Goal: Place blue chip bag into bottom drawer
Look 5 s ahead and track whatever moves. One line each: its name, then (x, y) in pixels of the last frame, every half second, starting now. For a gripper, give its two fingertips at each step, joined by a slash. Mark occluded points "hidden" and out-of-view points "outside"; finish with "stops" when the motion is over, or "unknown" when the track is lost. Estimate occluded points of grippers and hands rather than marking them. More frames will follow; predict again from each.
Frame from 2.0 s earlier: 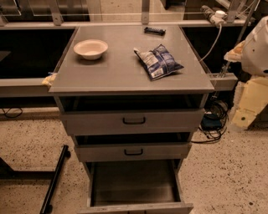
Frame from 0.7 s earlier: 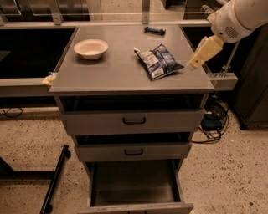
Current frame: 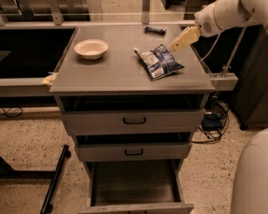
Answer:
blue chip bag: (159, 62) (159, 62) (159, 62) (159, 62) (159, 62) (159, 62) (159, 62) (160, 62) (162, 59) (164, 58) (166, 61)
robot gripper: (170, 50)/(170, 45) (167, 49)/(168, 45) (160, 52)/(161, 48) (151, 57)/(151, 52) (142, 64)/(142, 56) (143, 71)/(145, 59) (145, 75)/(152, 59) (146, 76)/(156, 60) (149, 73)/(158, 59) (154, 69)/(161, 57) (162, 70)/(167, 58)

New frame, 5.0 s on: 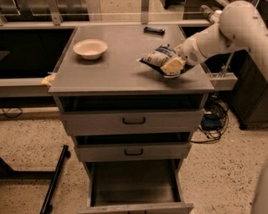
blue chip bag: (166, 61) (173, 69) (179, 82) (185, 93) (187, 97) (193, 106) (192, 125) (186, 164) (179, 202) (178, 203) (173, 201)
robot gripper: (162, 70)/(167, 58) (170, 79)/(175, 66) (179, 92)/(182, 77) (187, 104)/(188, 89) (188, 107)/(190, 92) (195, 118)/(195, 101) (196, 140)/(193, 121) (190, 177)/(186, 159) (183, 212)/(178, 197) (182, 212)/(176, 198) (177, 212)/(172, 195)

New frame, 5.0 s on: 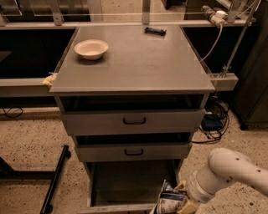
blue chip bag: (173, 201) (169, 199) (168, 198) (159, 186) (151, 176) (146, 171) (146, 174) (146, 177) (146, 181) stops
robot gripper: (177, 212)/(172, 195) (172, 212)/(167, 194) (172, 211)/(167, 192) (165, 199)/(159, 181) (156, 188)/(151, 171) (151, 183)/(147, 166) (150, 185)/(147, 169) (150, 188)/(147, 172) (151, 191)/(147, 176) stops

